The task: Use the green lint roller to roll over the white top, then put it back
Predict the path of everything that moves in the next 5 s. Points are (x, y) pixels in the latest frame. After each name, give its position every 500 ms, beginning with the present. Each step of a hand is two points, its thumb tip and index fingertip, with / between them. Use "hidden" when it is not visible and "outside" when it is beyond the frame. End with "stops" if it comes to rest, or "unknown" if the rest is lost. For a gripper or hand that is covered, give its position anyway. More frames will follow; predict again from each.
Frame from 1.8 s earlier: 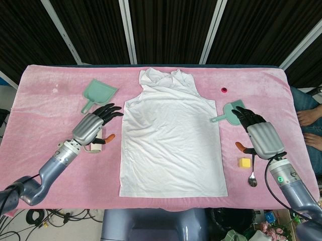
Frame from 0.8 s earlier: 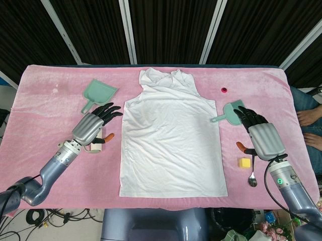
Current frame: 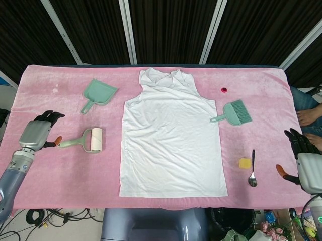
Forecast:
green lint roller: (84, 141) (84, 141) (84, 141) (84, 141) (84, 141) (84, 141) (84, 141) (83, 140) (83, 138) (92, 135) (111, 131)
left robot hand: (61, 137)/(65, 115) (56, 153)/(60, 134) (68, 146)/(71, 134) (72, 145)/(73, 137) (75, 143)/(77, 136) (75, 144)/(78, 136) (77, 144)/(79, 137) (78, 143)/(79, 136) (77, 142)/(78, 135) (88, 138)/(89, 131) (107, 132)/(109, 126)
right robot hand: (277, 165)/(284, 131) (278, 183)/(285, 151) (275, 183)/(282, 152) (275, 183)/(281, 152) (276, 184)/(281, 153) (276, 184)/(282, 153) (276, 184)/(281, 153) (276, 184)/(281, 153) (276, 185)/(282, 154) (277, 185)/(283, 154) (277, 184)/(284, 153)

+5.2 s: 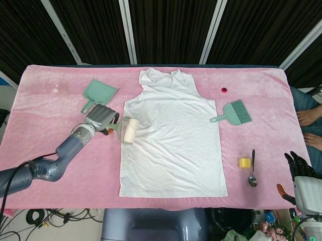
green lint roller: (117, 128) (123, 130) (129, 133) (146, 137) (159, 141) (150, 139) (126, 137) (123, 136) (147, 141) (161, 144) (156, 144)
left robot hand: (113, 130)/(115, 124) (120, 131)/(122, 126) (127, 134)/(129, 128) (143, 138)/(146, 133) (156, 143)/(159, 136) (147, 140)/(151, 134) (123, 137)/(127, 132) (121, 137)/(124, 131) (145, 143)/(149, 137) (160, 146)/(165, 140) (154, 145)/(158, 139)

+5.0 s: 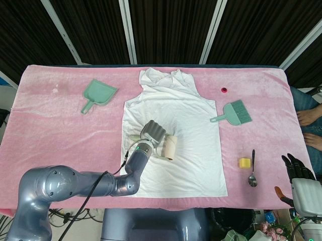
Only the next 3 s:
green lint roller: (156, 144) (130, 141) (118, 137) (109, 131) (93, 133) (90, 136) (90, 136)
left robot hand: (154, 145)/(158, 139) (127, 142)/(132, 136) (115, 138)/(120, 132) (105, 135)/(109, 128) (88, 138)/(91, 130) (85, 140)/(88, 132) (78, 139)/(83, 122)

